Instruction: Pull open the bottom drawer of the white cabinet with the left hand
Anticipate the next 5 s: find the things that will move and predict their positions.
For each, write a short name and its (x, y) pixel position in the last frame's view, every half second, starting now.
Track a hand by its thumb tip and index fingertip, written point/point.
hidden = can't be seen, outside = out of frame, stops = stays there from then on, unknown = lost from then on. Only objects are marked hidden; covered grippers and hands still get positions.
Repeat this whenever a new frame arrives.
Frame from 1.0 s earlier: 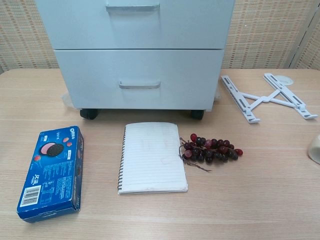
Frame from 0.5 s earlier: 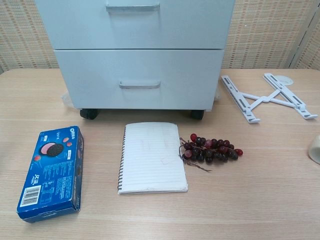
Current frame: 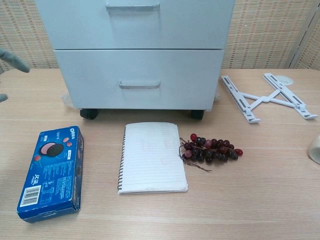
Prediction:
white drawer with handle: (140, 79) (140, 79) (140, 79) (140, 79) (139, 83) (138, 87) (138, 90) (137, 92) (136, 94) (136, 98) (135, 101)
robot hand: (6, 97)/(29, 71) (68, 92)/(93, 76) (111, 90)/(133, 79) (119, 93)/(140, 83) (118, 98)/(138, 91) (111, 107)/(135, 100) (107, 112)/(133, 106) (101, 115)/(127, 108) (95, 120)/(121, 113) (88, 125)/(117, 120) (77, 109)/(102, 110)

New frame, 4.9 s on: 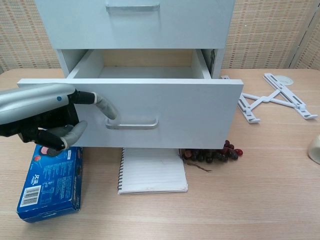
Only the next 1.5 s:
robot hand: (85, 122)/(114, 118) (46, 56)/(51, 80) outside outside

